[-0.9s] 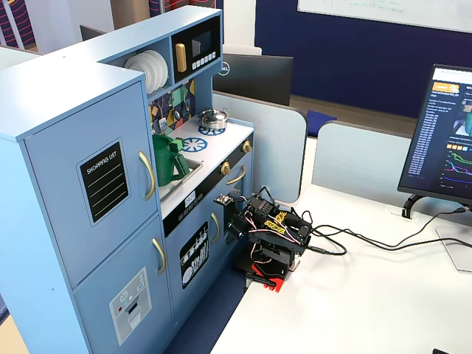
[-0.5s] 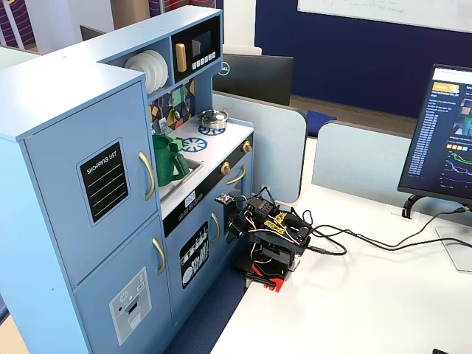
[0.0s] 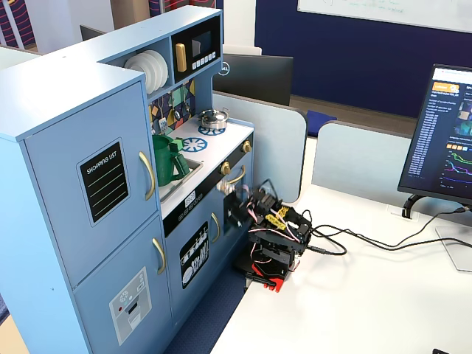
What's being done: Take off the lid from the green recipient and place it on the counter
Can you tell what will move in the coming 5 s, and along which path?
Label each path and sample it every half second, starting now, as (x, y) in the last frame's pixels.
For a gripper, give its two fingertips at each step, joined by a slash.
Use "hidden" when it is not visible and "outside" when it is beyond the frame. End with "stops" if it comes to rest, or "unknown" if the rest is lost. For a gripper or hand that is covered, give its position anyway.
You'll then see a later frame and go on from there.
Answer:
green lid: (162, 142) (162, 142) (162, 142) (162, 142) (162, 142) (161, 141) (178, 127) (195, 123) (200, 138) (201, 147) (201, 148)
black gripper: (225, 234)/(223, 230) (194, 179)/(202, 171) (177, 157)/(190, 146) (171, 155)/(183, 142) (166, 152)/(180, 140) (166, 148)/(175, 141) (184, 133)/(190, 129) (201, 130)/(205, 127) (205, 144)/(210, 140) (202, 151)/(210, 146) (206, 171)/(212, 164)

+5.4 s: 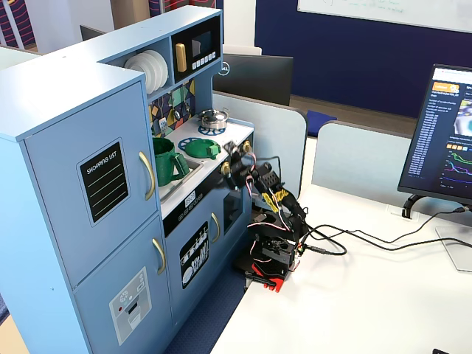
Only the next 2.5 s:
black gripper: (211, 190)/(215, 180) (216, 209)/(218, 201) (221, 228)/(221, 222) (226, 247)/(224, 243) stops

